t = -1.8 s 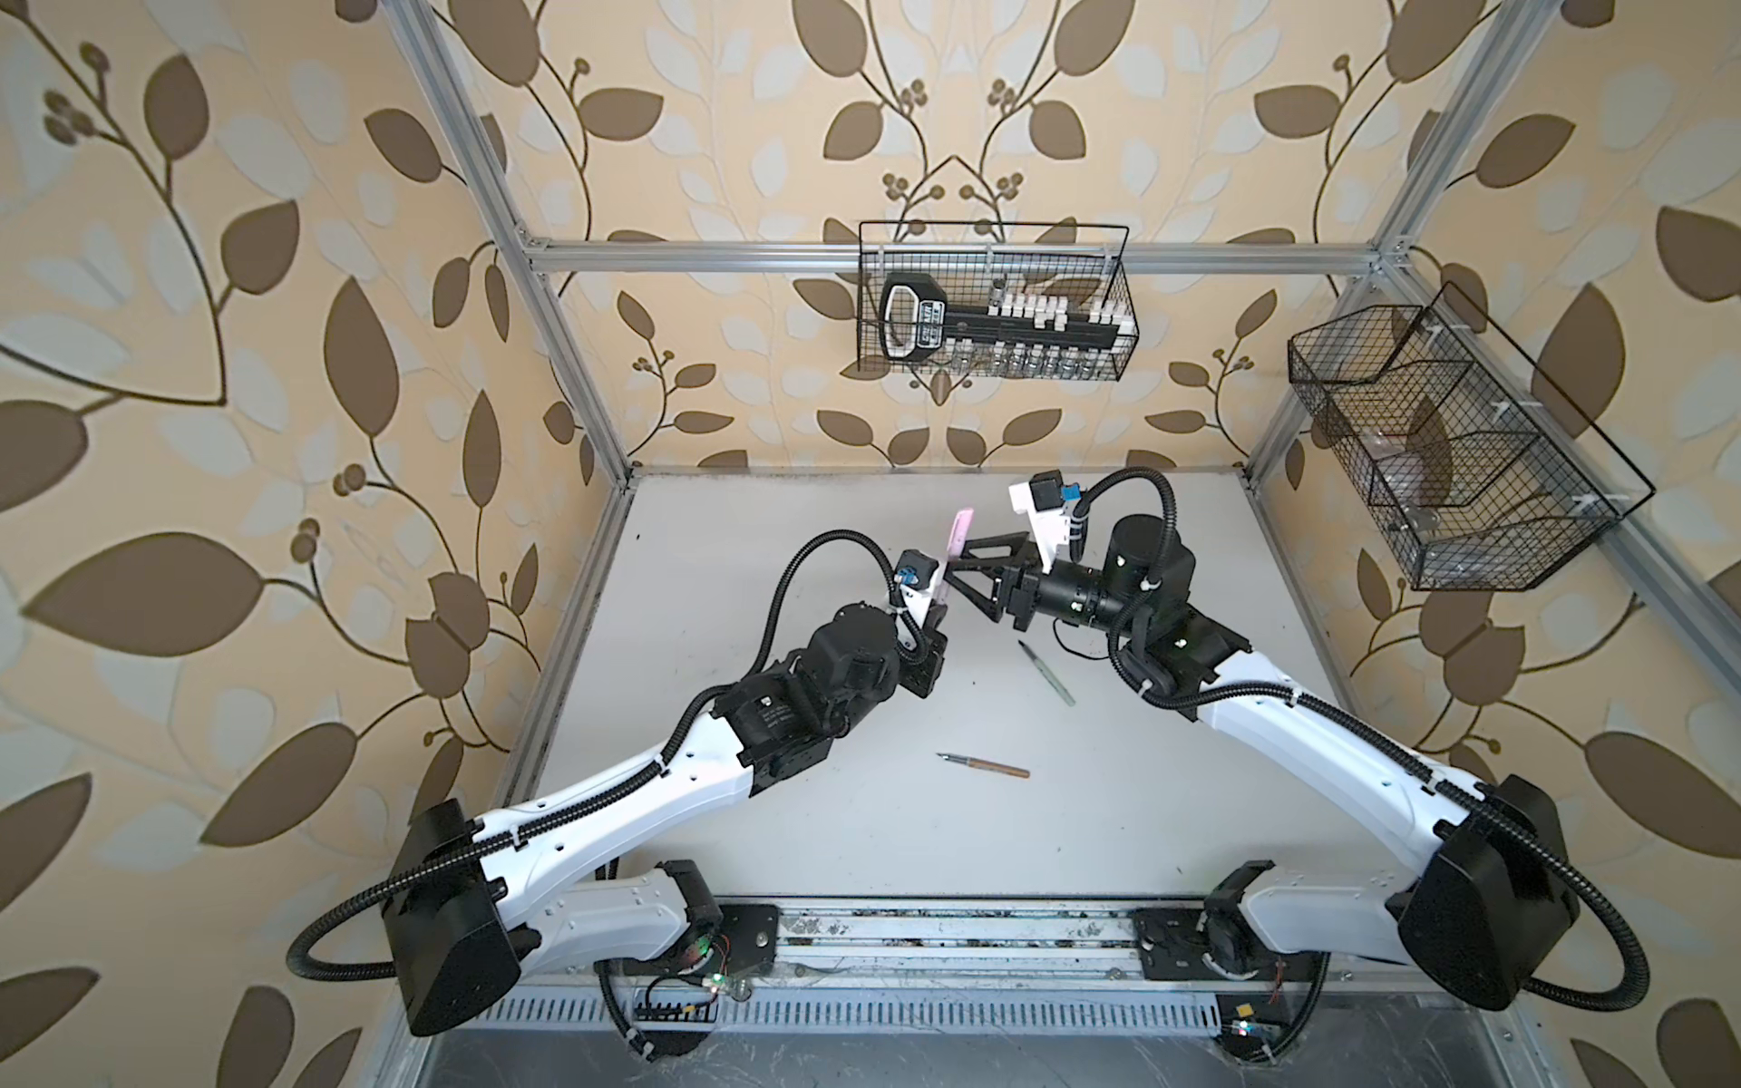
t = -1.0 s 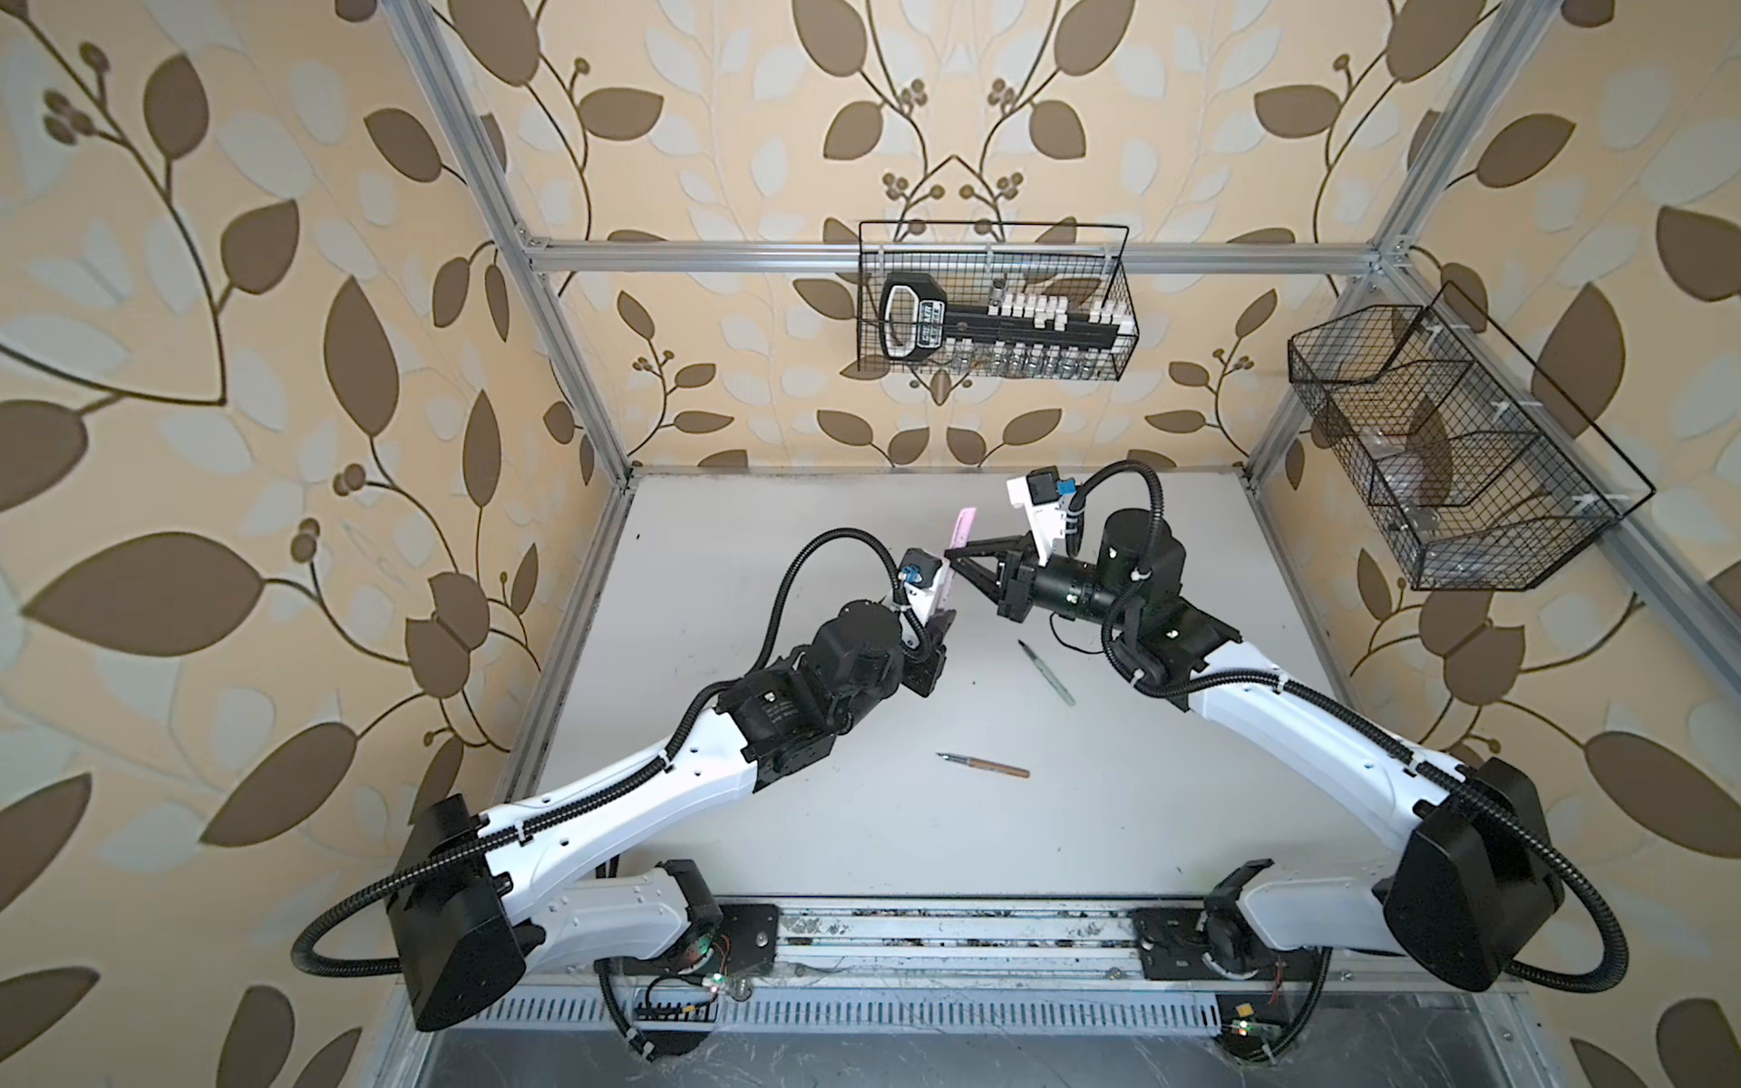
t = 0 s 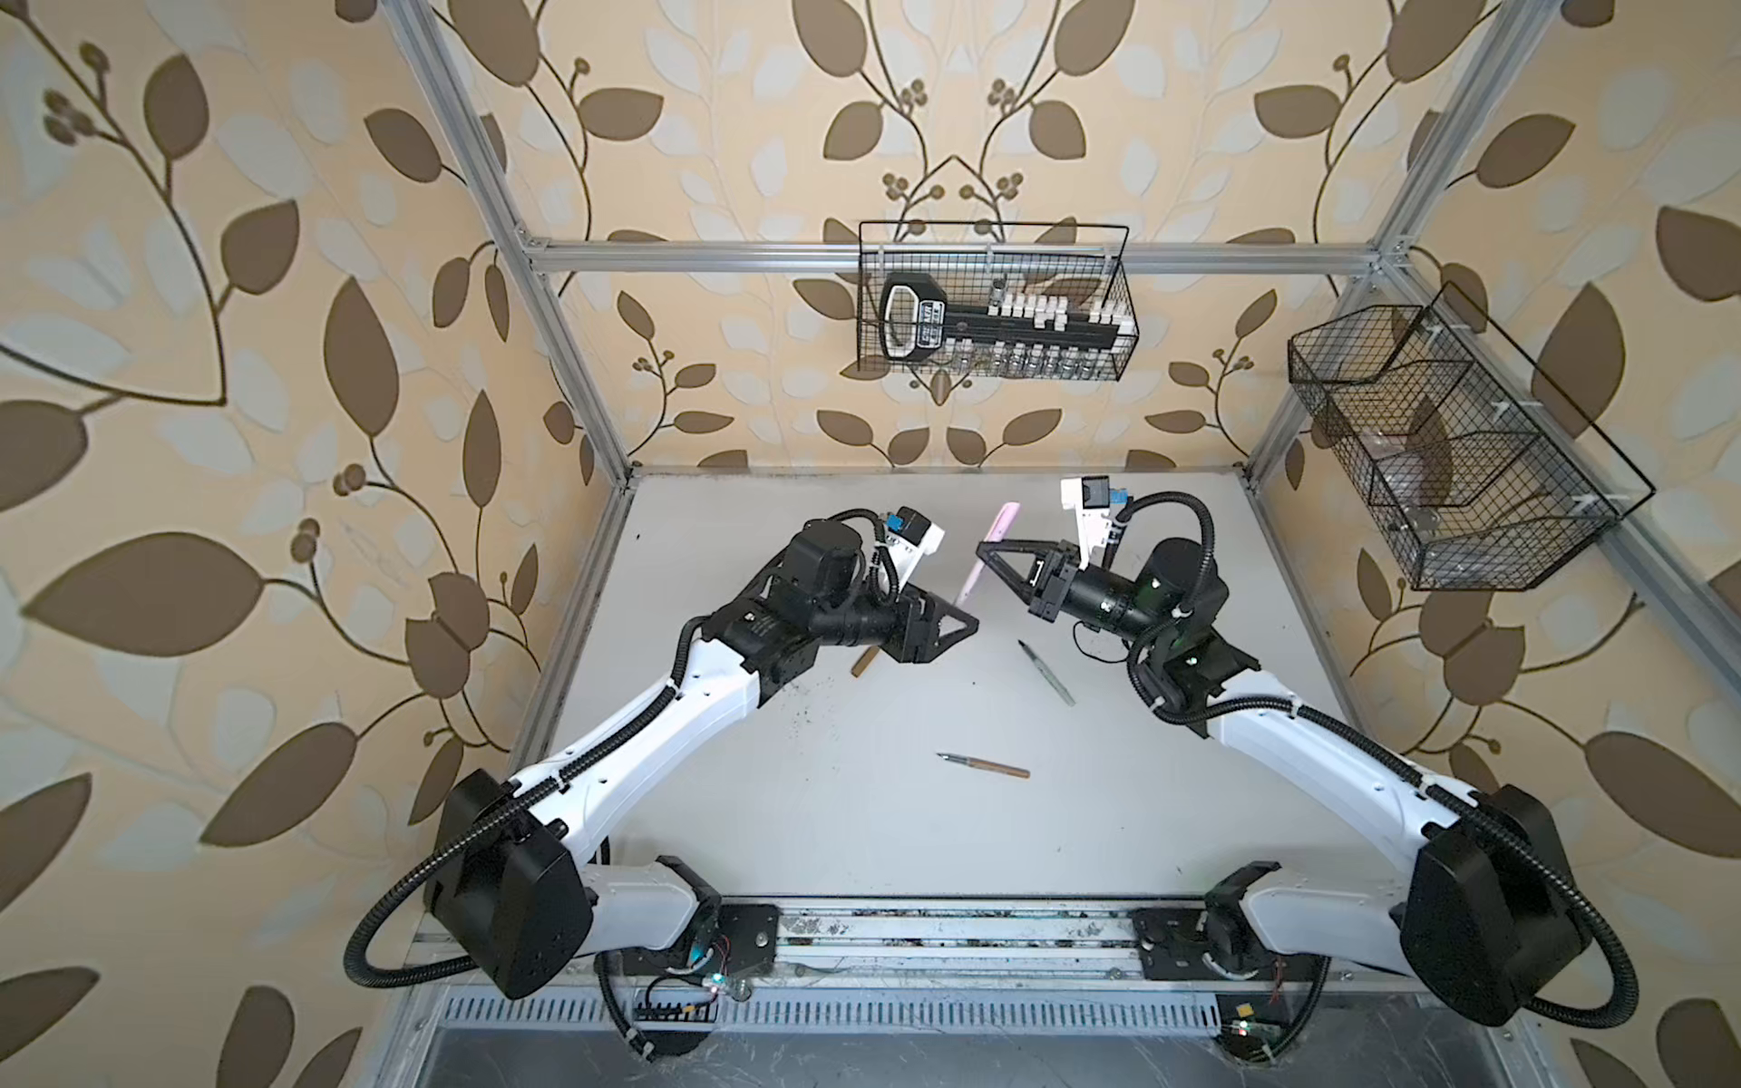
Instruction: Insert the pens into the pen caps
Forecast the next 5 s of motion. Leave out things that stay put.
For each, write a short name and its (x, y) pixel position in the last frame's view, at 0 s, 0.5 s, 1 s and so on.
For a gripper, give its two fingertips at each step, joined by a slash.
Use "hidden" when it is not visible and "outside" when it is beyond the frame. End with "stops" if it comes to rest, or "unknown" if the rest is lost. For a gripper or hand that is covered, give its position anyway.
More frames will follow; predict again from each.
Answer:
robot's right gripper: (981, 547)/(982, 546) (976, 551)/(978, 550) (972, 555)/(973, 554) (967, 557)/(969, 556) (964, 557)/(966, 556) (965, 554)/(966, 553) (964, 553)/(966, 552) (965, 555)/(971, 552) (983, 555)/(997, 546) (973, 511)/(987, 505) (963, 512)/(972, 509)

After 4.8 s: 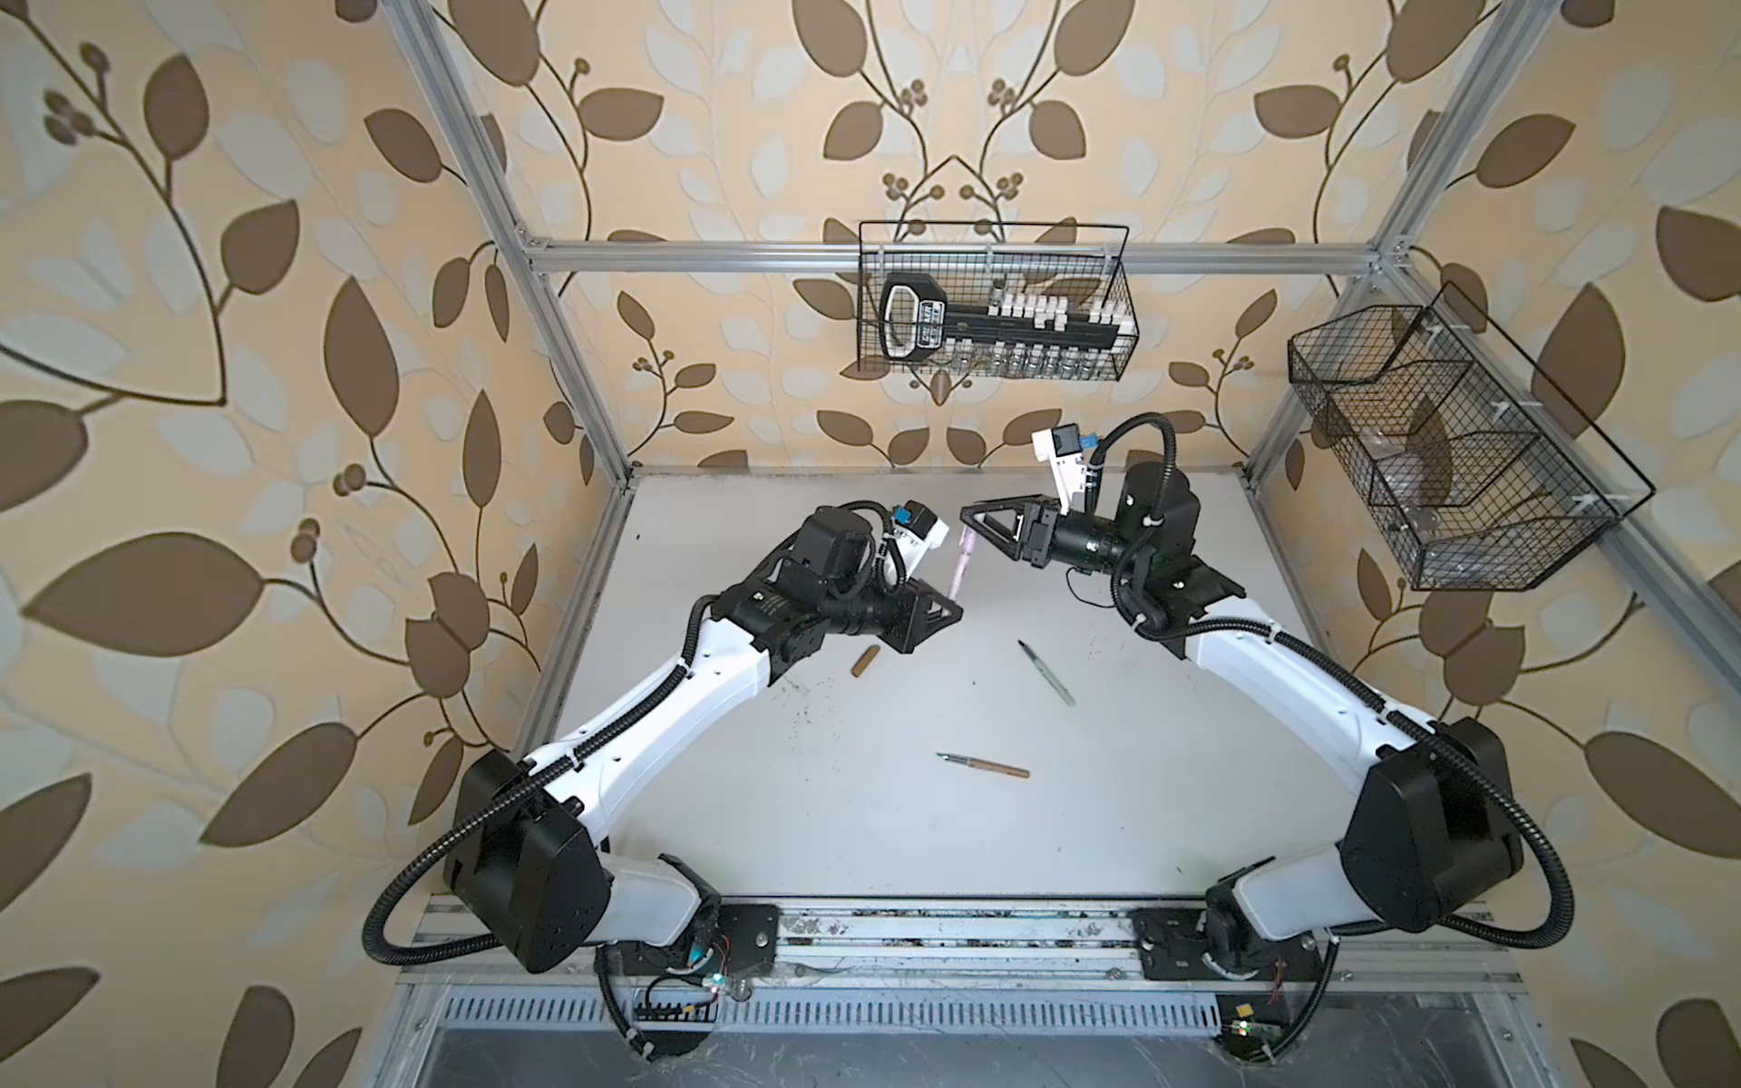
pink capped pen: (963, 558) (961, 560) (967, 555) (969, 555) (971, 555) (983, 548) (994, 592) (1058, 609) (1113, 636) (1141, 652) (1151, 636)
robot's left gripper: (956, 611)/(960, 614) (956, 614)/(961, 617) (954, 603)/(959, 606) (957, 596)/(961, 599) (956, 593)/(960, 596) (967, 591)/(971, 594) (917, 546)/(941, 557) (783, 595)/(854, 593) (764, 606)/(836, 600) (763, 624)/(834, 619) (759, 629)/(830, 624)
robot's right gripper: (963, 512)/(974, 509) (962, 515)/(964, 515) (964, 515)/(966, 514) (971, 516)/(973, 516) (972, 518)/(975, 518) (986, 511)/(988, 511) (989, 555)/(992, 555) (1057, 544)/(1061, 544) (1104, 590)/(1110, 589) (1133, 612)/(1138, 612) (1146, 602)/(1151, 602)

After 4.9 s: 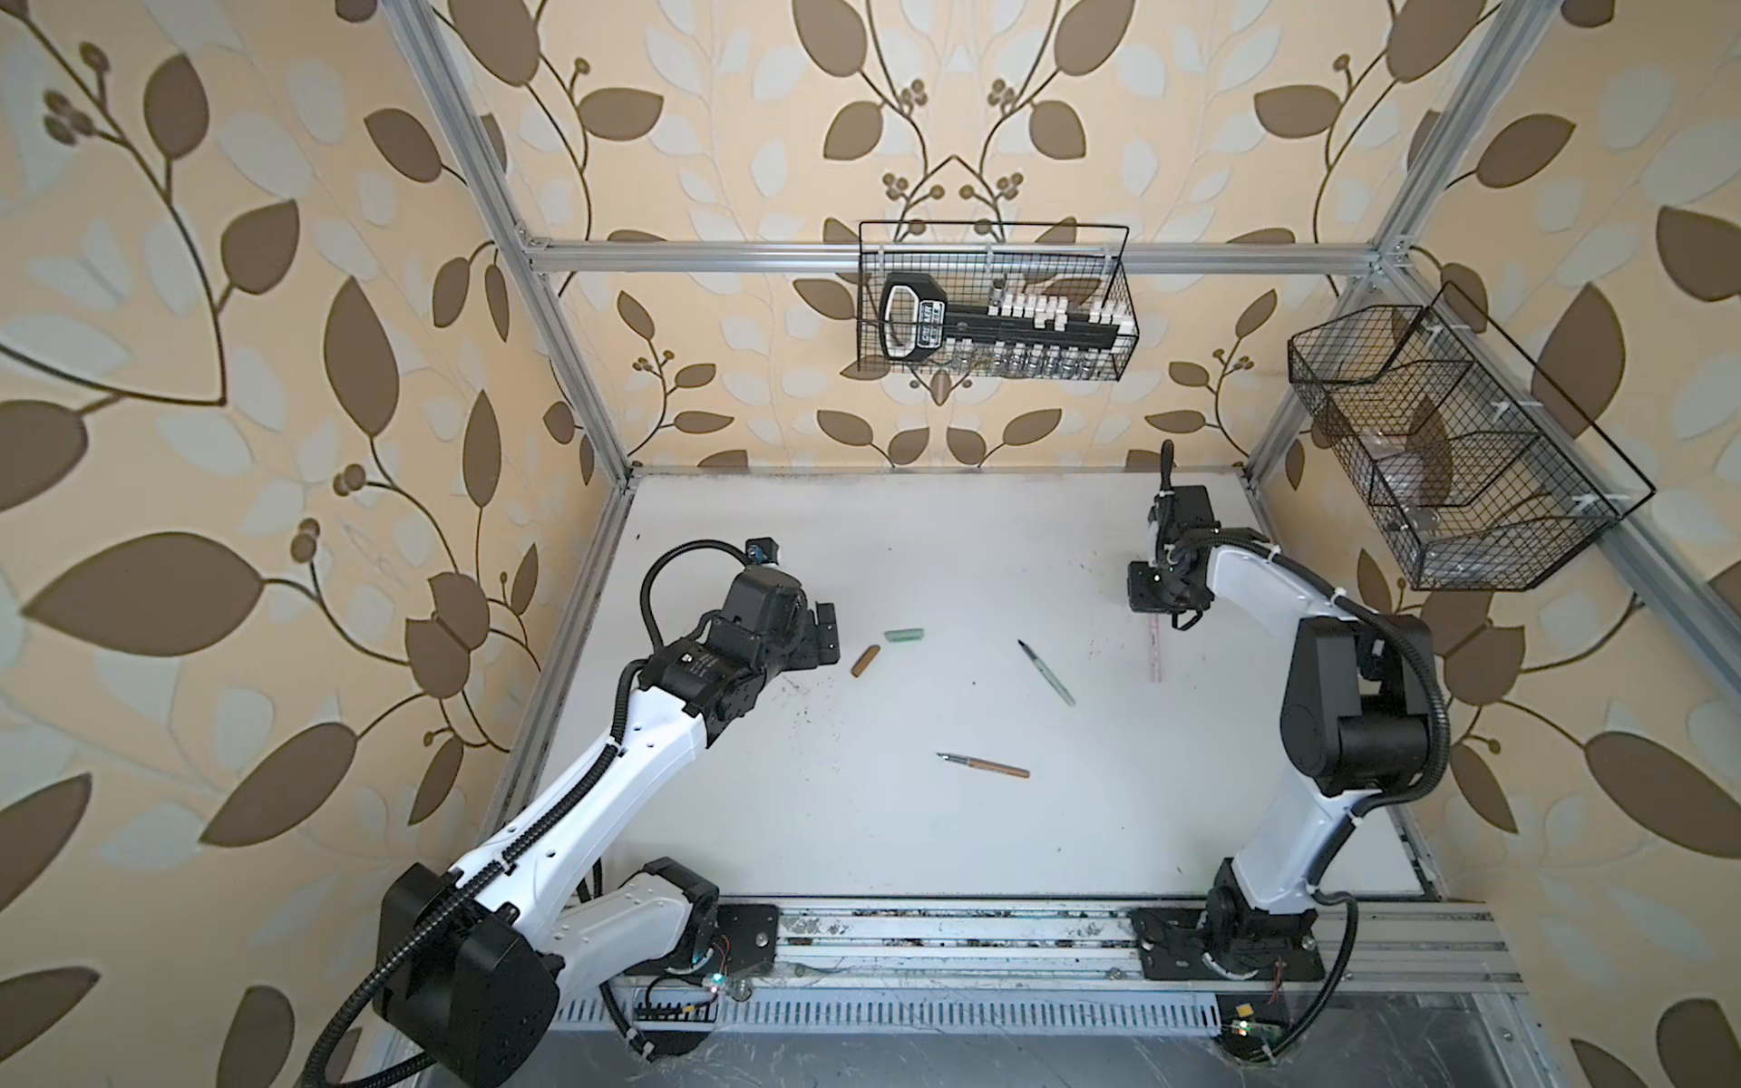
orange pen: (985, 764) (985, 764) (985, 764) (985, 764) (985, 764) (985, 764) (982, 767) (966, 789) (936, 774) (906, 759) hidden
robot's left gripper: (759, 627)/(831, 621) (757, 632)/(829, 626) (757, 634)/(828, 628) (751, 645)/(823, 637) (759, 681)/(828, 670) (754, 683)/(823, 672) (753, 696)/(822, 683) (755, 705)/(822, 691) (767, 721)/(832, 706) (811, 745)/(874, 738) (864, 779)/(911, 773)
robot's right gripper: (1146, 600)/(1152, 600) (1137, 594)/(1153, 594) (1130, 587)/(1161, 587) (1017, 690)/(1054, 676) (990, 788)/(1025, 759) (991, 783)/(1025, 754) (992, 789)/(1016, 773) (965, 796)/(974, 793) (948, 771)/(952, 771) (938, 739)/(961, 740) (1021, 690)/(1041, 693)

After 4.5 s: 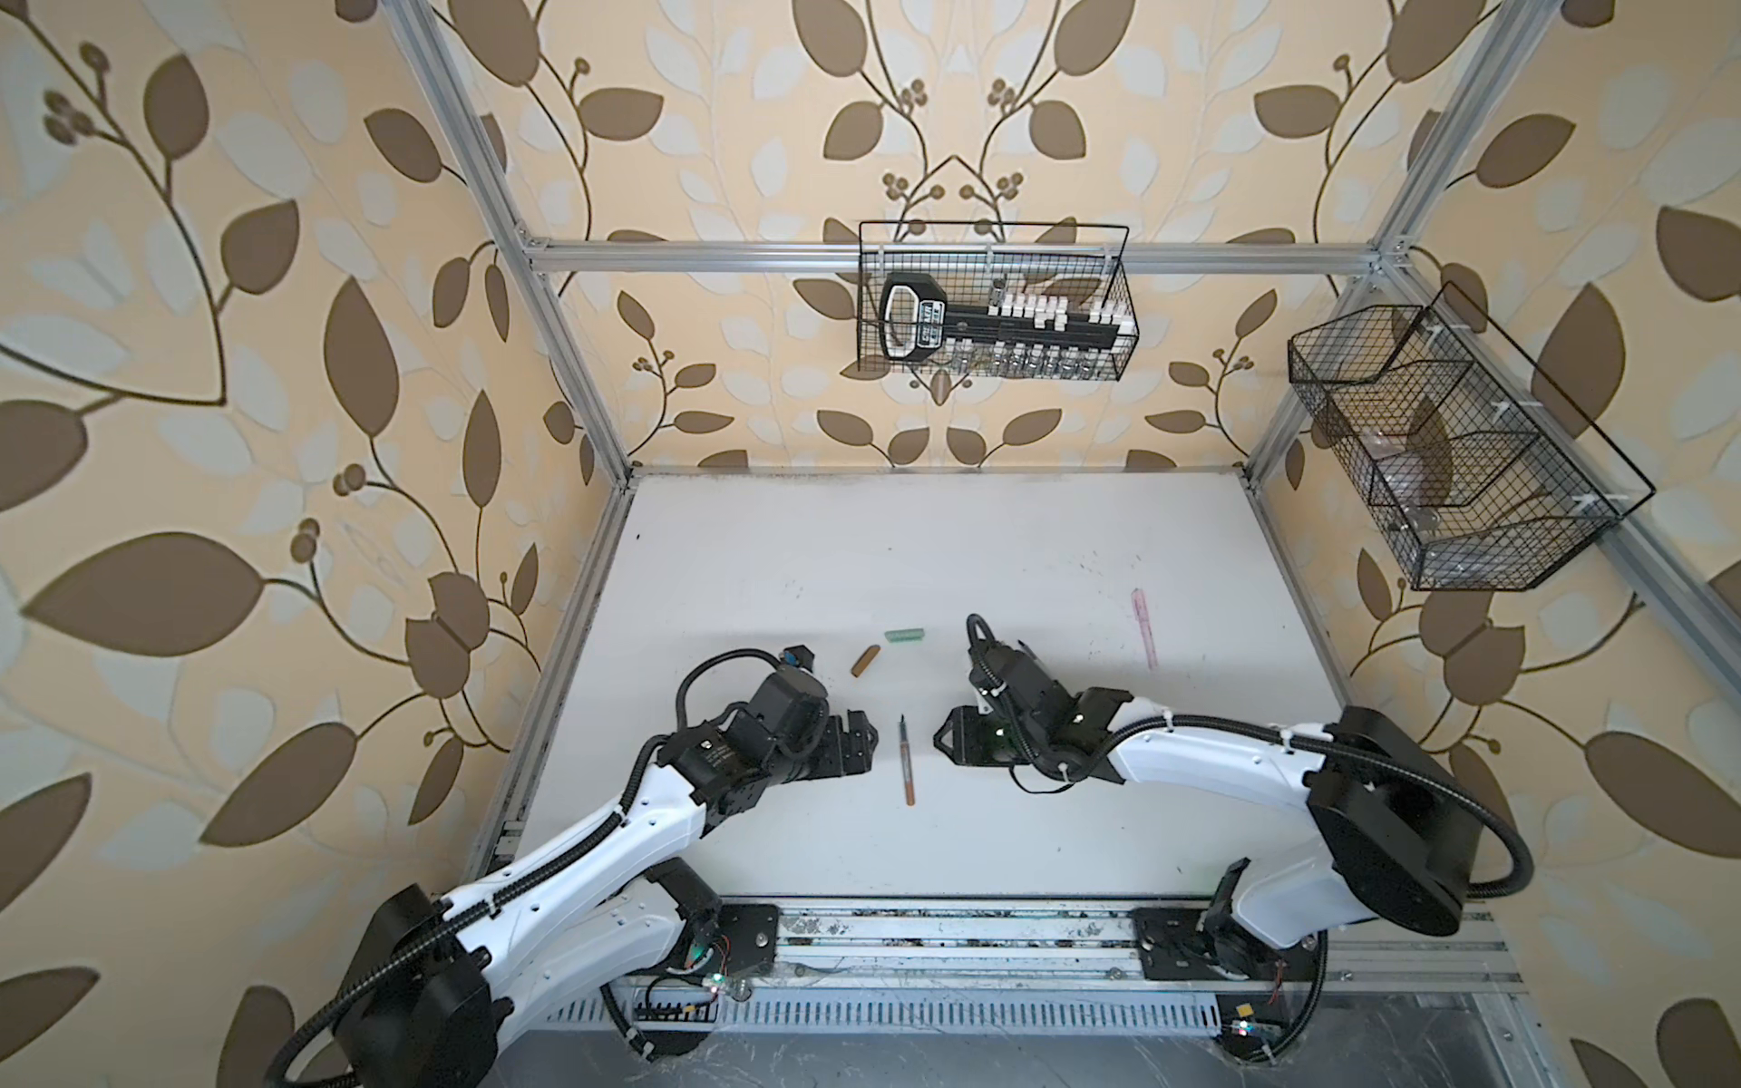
orange pen: (906, 759) hidden hidden (838, 775) (844, 772) (850, 770) hidden hidden hidden hidden hidden
robot's left gripper: (811, 745)/(874, 738) (864, 779)/(911, 773) (844, 790)/(890, 781) (826, 796)/(872, 784) (833, 788)/(856, 783) (842, 792)/(850, 791) (856, 798)/(867, 801) (853, 800)/(889, 812) (859, 811)/(884, 813) (857, 809)/(876, 809) (857, 808)/(863, 809)
robot's right gripper: (938, 739)/(961, 740) (1021, 690)/(1041, 693) (1024, 708)/(1043, 710) (1019, 711)/(1035, 713) stops

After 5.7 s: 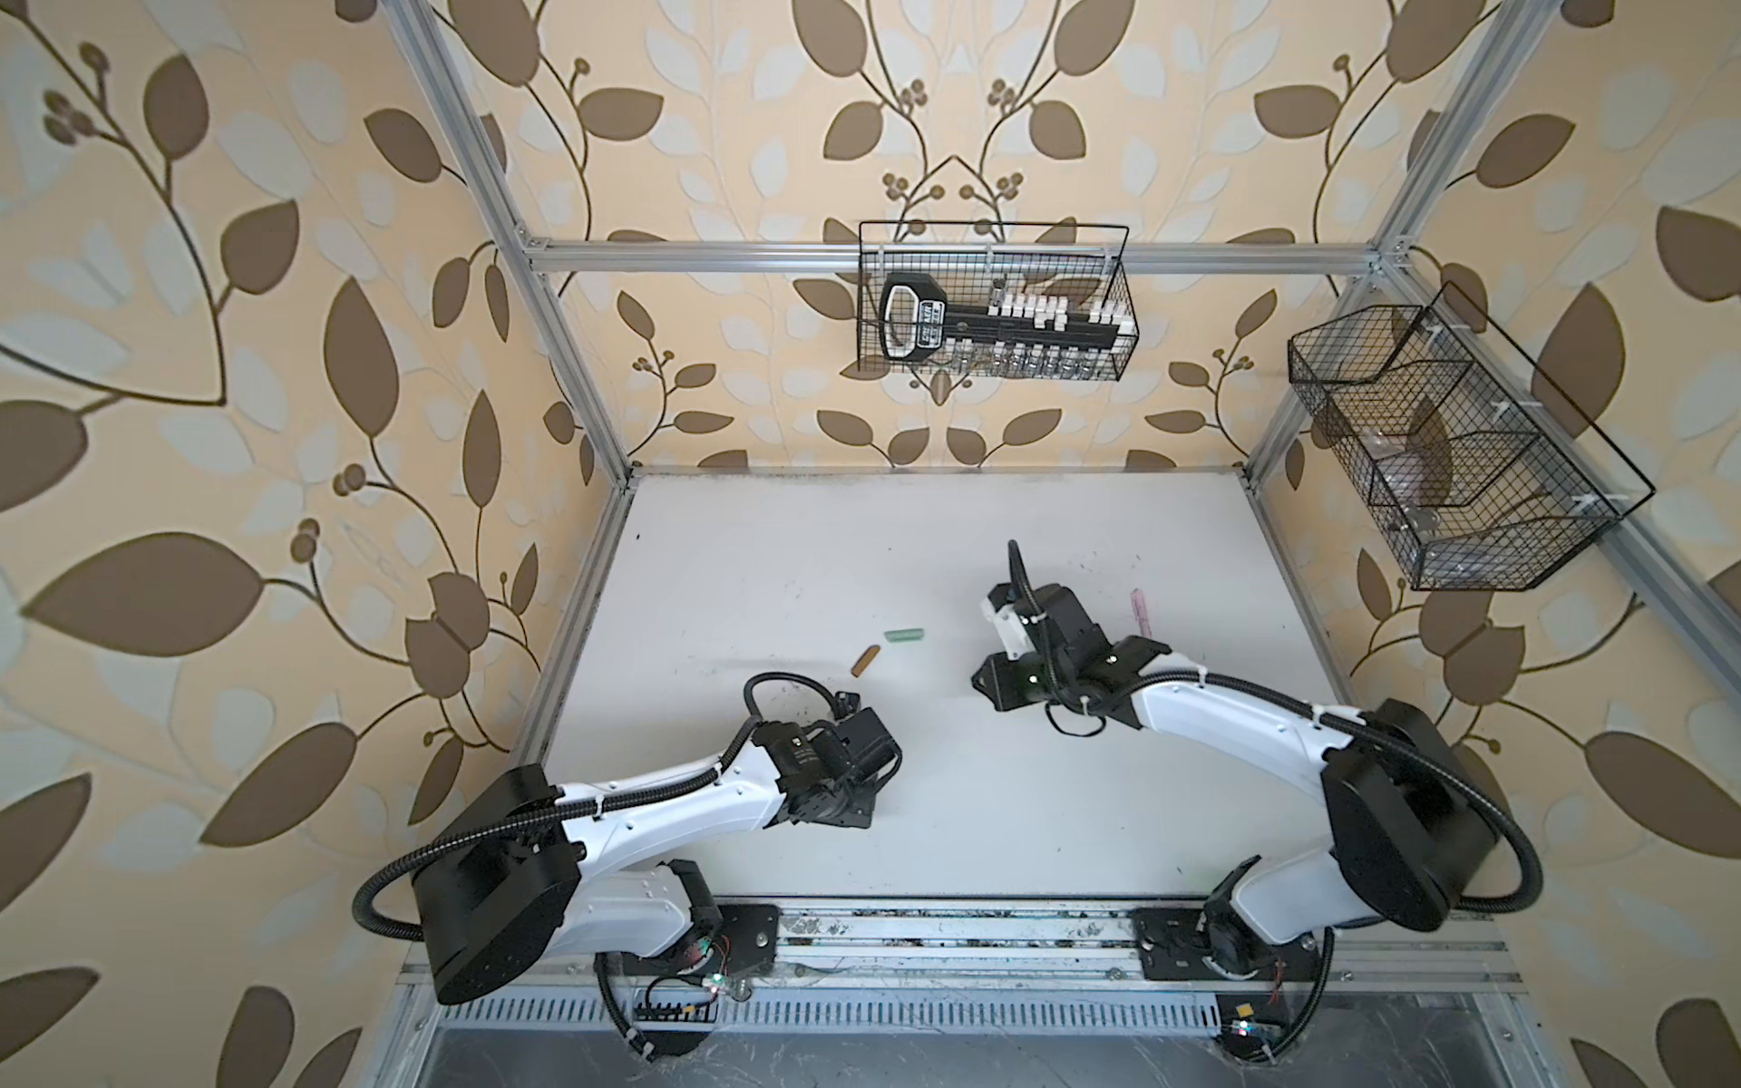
orange pen cap: (865, 658) (865, 658) (865, 658) hidden (900, 672) (900, 672) (900, 672) (900, 671) (903, 669) (915, 669) (941, 664)
robot's right gripper: (973, 683)/(983, 680) (860, 626)/(879, 613) (832, 658)/(850, 643) (858, 686)/(875, 672) (885, 669)/(902, 655) (886, 667)/(899, 655) (893, 676)/(906, 666) (893, 673)/(903, 666) (894, 670)/(903, 664) (901, 673)/(906, 670) (939, 657)/(943, 655)

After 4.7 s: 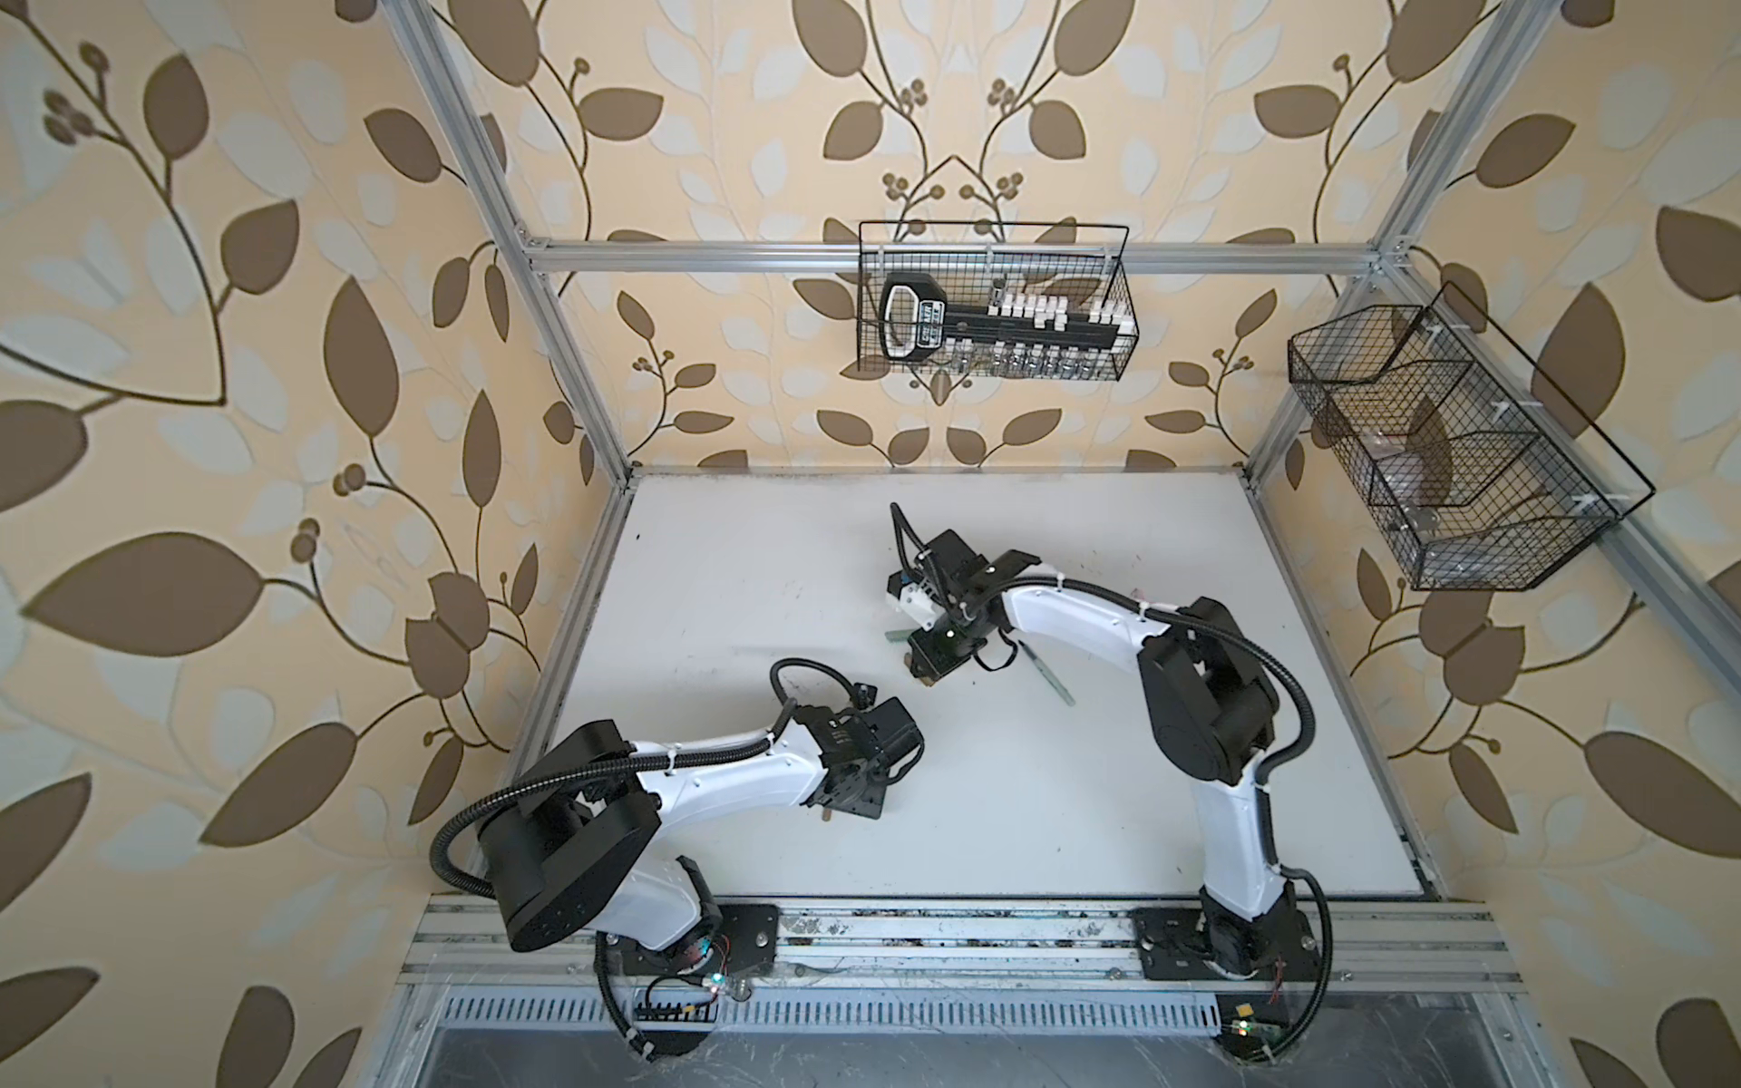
orange pen: (843, 778) (849, 778) hidden hidden hidden hidden (936, 677) (961, 652) (964, 641) stops
orange pen cap: (919, 669) (955, 661) (955, 661) (956, 662) (959, 663) (970, 647) (993, 613) (1008, 578) (1008, 565) stops
robot's left gripper: (826, 781)/(868, 791) (850, 769)/(881, 778) (849, 784)/(880, 792) (862, 810)/(885, 818) (865, 813)/(872, 815) (870, 788)/(875, 790) (932, 696)/(937, 698) (951, 675)/(956, 678) (954, 665)/(958, 668) stops
robot's right gripper: (916, 671)/(920, 668) (952, 661)/(956, 659) (950, 660)/(954, 658) (949, 661)/(954, 660) (954, 665)/(958, 663) (962, 653)/(966, 652) (990, 607)/(994, 606) (1007, 576)/(1010, 574) (1002, 568)/(1004, 565) stops

